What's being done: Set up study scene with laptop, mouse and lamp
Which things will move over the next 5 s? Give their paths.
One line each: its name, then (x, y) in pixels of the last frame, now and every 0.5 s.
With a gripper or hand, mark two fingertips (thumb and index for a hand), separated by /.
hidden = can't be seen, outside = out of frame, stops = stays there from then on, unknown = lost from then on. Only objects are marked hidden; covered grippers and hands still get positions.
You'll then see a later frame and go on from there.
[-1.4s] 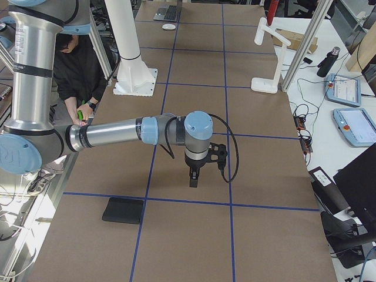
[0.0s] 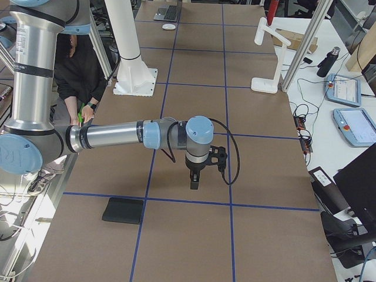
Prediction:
robot's right gripper: (195, 166)/(194, 186) (197, 163)/(197, 183) (204, 156)/(205, 175) (200, 154)/(201, 174) (198, 153)/(198, 173) (198, 153)/(197, 173) (198, 152)/(197, 172) (198, 151)/(197, 171) (196, 151)/(195, 171) (195, 150)/(194, 170) (192, 150)/(191, 170)

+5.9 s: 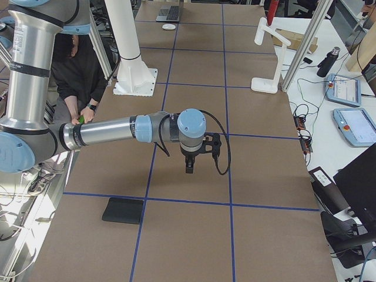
grey laptop: (170, 13) (180, 10) (189, 8) (196, 15) (203, 22) (205, 31) (200, 40) (197, 49) (199, 54) (204, 57) (208, 60)
green-handled reacher tool: (72, 154) (70, 158) (69, 162) stops
robot's left gripper: outside outside outside outside outside (218, 0)/(218, 0) (214, 14)/(215, 14) (213, 23)/(214, 23) (218, 28)/(219, 29) (220, 33)/(221, 33) (225, 38)/(225, 38)
robot's right gripper: (190, 148)/(189, 168) (188, 146)/(187, 166) (187, 147)/(185, 167) (185, 148)/(182, 169) stops

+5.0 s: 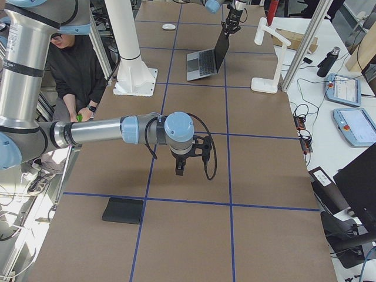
grey laptop: (208, 61) (210, 62) (212, 64) (214, 64) stops
green-handled reacher tool: (66, 162) (68, 159) (70, 156) (71, 152) (72, 150) (72, 150) (73, 148) (74, 147) (75, 146) (76, 145) (77, 144)
hand on the left: (78, 119)/(76, 125) (78, 120)/(77, 125) (79, 120)/(78, 125) (79, 120)/(78, 126) (80, 120)/(79, 126) (81, 120)/(79, 126) (82, 120)/(81, 126) (82, 120)/(81, 127) (83, 121)/(82, 128) stops
robot's left gripper: (225, 38)/(226, 38) (229, 43)/(230, 43) (231, 46)/(231, 46) (231, 47)/(233, 48) (226, 43)/(239, 46) (222, 32)/(235, 34) (212, 22)/(225, 23) (212, 19)/(223, 23) (213, 17)/(222, 22) (210, 15)/(216, 21) (209, 14)/(213, 20)
robot's right gripper: (184, 149)/(182, 170) (184, 149)/(182, 170) (184, 150)/(181, 170) (184, 150)/(181, 170) (184, 149)/(182, 170) (185, 148)/(182, 169) (182, 149)/(180, 169) (171, 156)/(168, 176) (153, 176)/(154, 197) (138, 193)/(142, 213) (139, 196)/(146, 215)

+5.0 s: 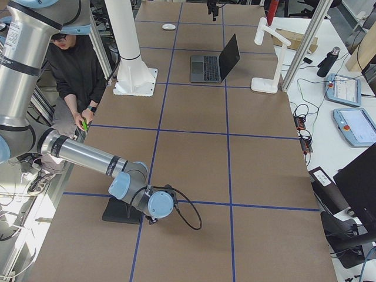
black mouse pad: (123, 210) (123, 210) (123, 210) (122, 209) (119, 208) (116, 206) (126, 192) (139, 176) (152, 158) (175, 130) (182, 121)
robot's left gripper: (209, 14)/(213, 20) (209, 13)/(214, 20) (209, 13)/(213, 19) (209, 13)/(213, 19) (209, 13)/(213, 19) (209, 13)/(213, 19) (209, 13)/(213, 19) (209, 13)/(213, 19) (210, 12)/(214, 19) (211, 9)/(216, 15) (215, 6)/(220, 12)
robot's right gripper: (140, 196)/(147, 215) (145, 198)/(154, 215) (139, 199)/(147, 216) (132, 201)/(139, 218) (130, 202)/(136, 218) (128, 206)/(131, 214) (127, 208)/(127, 208) (135, 187)/(135, 188) (156, 145)/(156, 145) (179, 116)/(179, 116) (184, 95)/(184, 95)

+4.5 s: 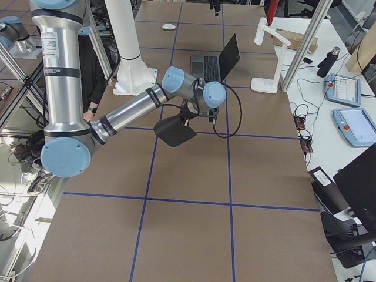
black mouse pad: (175, 130) (182, 121) (189, 111) (195, 104) (199, 102) (202, 99) (203, 98) (202, 98) stops
green-handled reacher tool: hidden hidden hidden (75, 146) (74, 149) (73, 153) (70, 158) (66, 163) (63, 169) (61, 172) (60, 172)
hand on the right: (84, 117)/(87, 123) (83, 118)/(86, 125) (83, 119)/(85, 126) (82, 119)/(84, 128) (82, 119)/(84, 128) (82, 119)/(85, 129) (82, 119)/(84, 129) (82, 120)/(82, 129) stops
robot's left gripper: (211, 9)/(216, 15) (215, 6)/(220, 12) (216, 3)/(221, 10) (217, 3)/(221, 10) (217, 4)/(222, 11) stops
robot's right gripper: (178, 117)/(178, 117) (184, 95)/(184, 95) (191, 92)/(191, 92) (200, 91)/(200, 91) (207, 89)/(207, 89) (209, 87)/(209, 87) (211, 86)/(211, 86) (213, 89)/(213, 89) stops

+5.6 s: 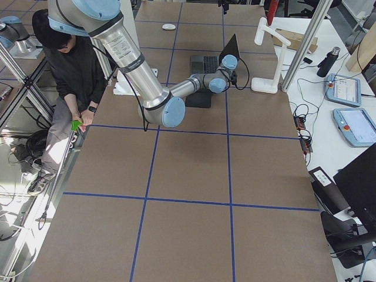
green-handled reacher tool: (59, 172) (61, 170) (63, 168) (69, 159) (77, 143) stops
hand on the left: (81, 122)/(74, 126) (79, 123)/(73, 127) (78, 124)/(73, 128) (80, 124)/(75, 129) (85, 123)/(80, 129) stops
hand on the right: (82, 120)/(80, 127) (82, 119)/(83, 127) (83, 118)/(87, 127) (84, 117)/(88, 125) stops
robot's left gripper: (219, 6)/(224, 13) (219, 6)/(224, 13) (219, 6)/(224, 13) (219, 6)/(224, 13) (219, 6)/(224, 13) (219, 5)/(223, 13) (210, 4)/(212, 12) (198, 9)/(200, 15) (184, 21)/(187, 26) (176, 18)/(177, 23) (171, 19)/(172, 24)
robot's right gripper: (211, 90)/(211, 90) (210, 89)/(210, 89) (210, 88)/(210, 88) (210, 83)/(212, 90) (216, 77)/(220, 89) (227, 77)/(230, 90) (231, 86)/(232, 99) (227, 96)/(228, 109) (223, 106)/(224, 119) (219, 107)/(221, 120) (216, 109)/(218, 122)

